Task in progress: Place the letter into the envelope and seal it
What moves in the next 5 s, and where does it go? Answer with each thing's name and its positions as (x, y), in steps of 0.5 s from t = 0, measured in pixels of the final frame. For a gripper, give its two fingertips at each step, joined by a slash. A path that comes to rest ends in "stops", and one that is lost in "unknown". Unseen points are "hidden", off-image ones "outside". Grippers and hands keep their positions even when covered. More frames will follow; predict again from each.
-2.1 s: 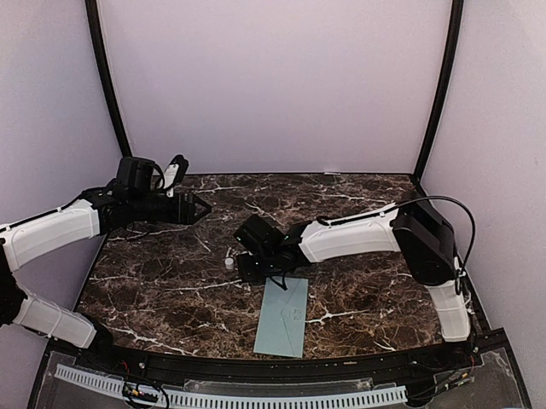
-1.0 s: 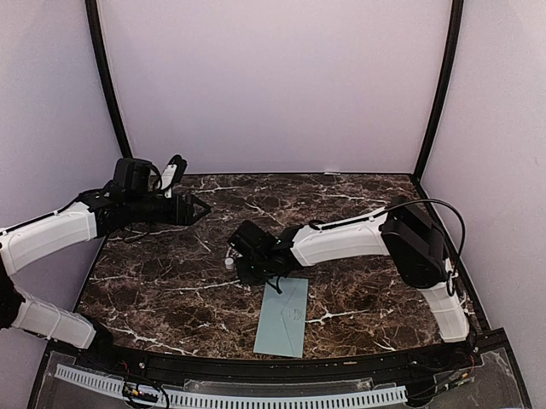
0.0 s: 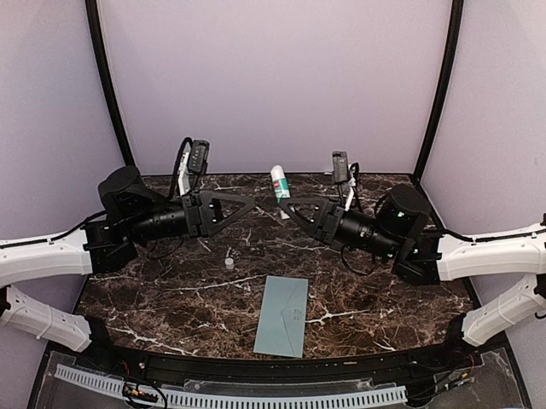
green and white glue stick: (282, 192) (284, 198) (284, 201) (285, 204) (284, 208) (284, 214) (284, 214) (275, 211) (256, 214) (248, 218) (248, 216)
robot's left gripper: (253, 199)/(253, 201) (284, 194)/(285, 198) (291, 196)/(292, 197) (291, 198)/(292, 199) (291, 203)/(291, 205) (292, 207)/(290, 209) (293, 208)/(291, 210) (282, 207)/(284, 210) (254, 207)/(261, 208) (252, 218)/(259, 218) (251, 205)/(253, 206)
robot's right gripper: (280, 203)/(282, 202) (285, 212)/(285, 209) (284, 215)/(284, 212) (285, 218)/(285, 213) (293, 243)/(288, 232) (286, 250)/(281, 242) (284, 246)/(280, 242) (276, 240)/(276, 237) (250, 233)/(256, 230) (247, 236)/(266, 229) (282, 230)/(295, 218)

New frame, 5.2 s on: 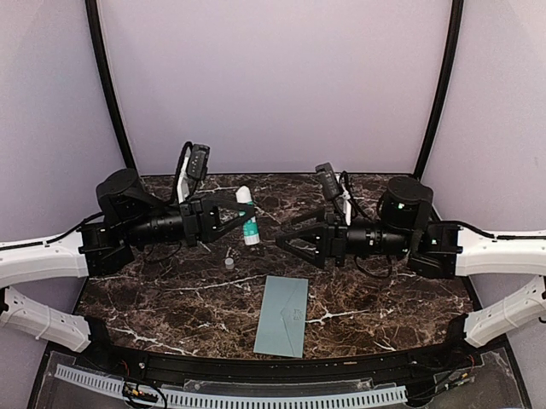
green and white glue stick: (247, 216) (248, 218) (249, 218) (252, 221) (257, 227) (253, 222) (249, 216) stops
robot's left gripper: (253, 208)/(253, 210) (257, 209)/(253, 213) (257, 210)/(253, 214) (258, 215)/(259, 219) (260, 224)/(266, 225) (256, 222)/(261, 222) (257, 206)/(257, 207) (259, 209)/(256, 212) (261, 211)/(257, 214) (261, 211)/(256, 214) (262, 210)/(262, 213)
robot's right gripper: (277, 241)/(282, 228) (256, 255)/(252, 239) (246, 249)/(244, 244) (244, 243)/(247, 239) (253, 245)/(259, 243) (251, 240)/(274, 231) (282, 222)/(288, 211) (268, 246)/(262, 232) (258, 248)/(254, 241) (253, 252)/(251, 248) (254, 240)/(256, 236)

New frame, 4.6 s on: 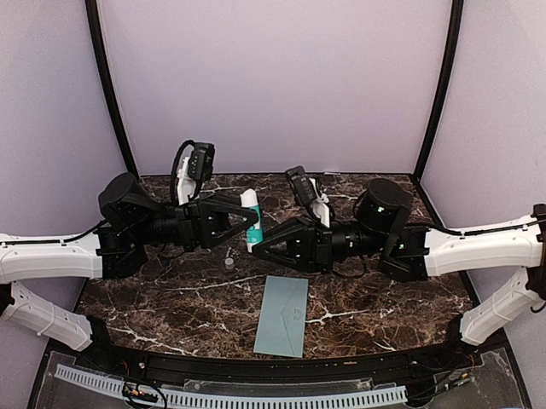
green and white glue stick: (252, 221) (250, 217) (248, 213) (252, 214) (251, 207) (247, 213) (249, 214) (250, 216) (253, 208) stops
robot's left gripper: (261, 211)/(257, 214) (261, 207)/(262, 209) (249, 205)/(255, 205) (254, 208)/(260, 208) (256, 199)/(257, 200) (256, 202)/(252, 206) (259, 205)/(255, 209) (259, 204)/(255, 209) (261, 201)/(261, 205) (261, 205)/(267, 206) (260, 208)/(267, 209)
robot's right gripper: (253, 251)/(251, 247) (253, 235)/(257, 232) (246, 227)/(253, 225) (259, 219)/(281, 211) (274, 225)/(280, 213) (257, 246)/(252, 231) (254, 243)/(249, 234) (252, 244)/(249, 239) (251, 231)/(252, 228) (253, 226)/(259, 223) (255, 228)/(273, 221)

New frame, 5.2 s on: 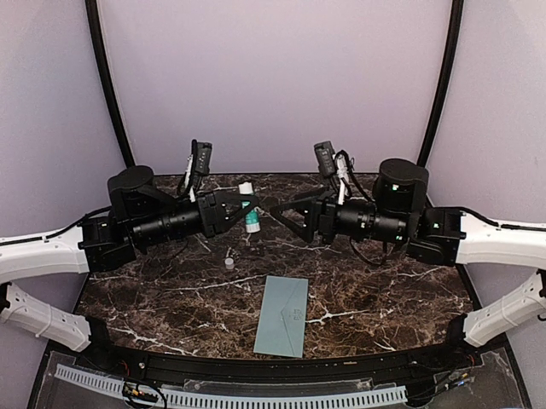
green and white glue stick: (249, 208) (251, 216) (253, 221) (253, 220) (252, 218) (249, 235) (252, 256) (257, 255) (257, 254) (258, 250) (234, 232)
robot's left gripper: (253, 200)/(257, 201) (258, 206)/(256, 209) (261, 210)/(258, 213) (260, 207)/(259, 211) (258, 214)/(264, 216) (249, 228)/(255, 230) (258, 248)/(262, 252) (263, 248)/(266, 252) (262, 246)/(265, 251) (261, 249)/(267, 258) (256, 253)/(259, 257)
robot's right gripper: (271, 212)/(284, 203) (258, 251)/(256, 240) (256, 248)/(253, 241) (251, 239)/(252, 236) (246, 238)/(253, 235) (267, 222)/(281, 212) (252, 233)/(267, 226) (248, 235)/(260, 231) (248, 236)/(254, 234) (250, 230)/(254, 229) (247, 228)/(261, 224)

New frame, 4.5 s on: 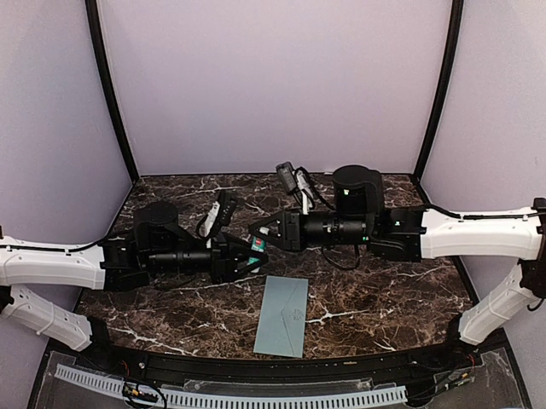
green and white glue stick: (258, 250) (232, 231) (192, 213) (162, 202) (161, 203) (161, 204) (165, 204) (210, 221) (236, 238) stops
small white cap: hidden (229, 263) (229, 263) (229, 263) hidden hidden hidden (276, 210) (268, 220) (259, 229) (254, 226)
robot's left gripper: (261, 251)/(267, 259) (253, 251)/(257, 255) (182, 216)/(187, 216) (165, 212)/(171, 212) (164, 212)/(170, 212) (164, 212)/(170, 212) (168, 213)/(173, 213) (212, 232)/(214, 236) (240, 248)/(241, 253) stops
robot's right gripper: (250, 230)/(254, 229) (248, 227)/(262, 223) (241, 235)/(260, 231) (219, 255)/(238, 249) (222, 266)/(238, 259) (226, 265)/(236, 260) (237, 265)/(243, 262) (275, 209)/(279, 209) (269, 220)/(271, 220) (259, 231)/(260, 231) (254, 226)/(255, 227)

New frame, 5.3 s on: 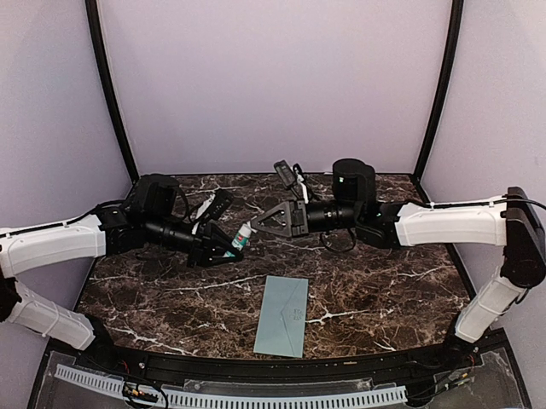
green and white glue stick: (238, 241) (238, 241) (238, 241) (238, 244) (236, 248) (237, 250) (234, 253) (230, 255) (226, 258) (228, 243) (229, 230)
small white cap: (252, 226) (253, 226) (252, 226) (249, 227) (247, 231) (247, 233) (243, 237) (239, 240) (235, 243) (235, 228) (235, 216)
robot's left gripper: (241, 252)/(242, 257) (241, 252)/(242, 257) (241, 252)/(242, 257) (241, 252)/(242, 258) (240, 257)/(241, 262) (241, 257)/(242, 261) (238, 258)/(238, 262) (235, 261)/(235, 265) (231, 264)/(231, 268) (232, 256)/(232, 260) (233, 241)/(233, 245)
robot's right gripper: (252, 226)/(253, 226) (253, 226)/(254, 226) (252, 227)/(254, 227) (249, 227)/(250, 227) (243, 232)/(245, 231) (245, 233)/(247, 233) (240, 238)/(243, 237) (235, 243)/(237, 242) (230, 247)/(233, 246) (231, 247)/(236, 244) (241, 245)/(252, 240)

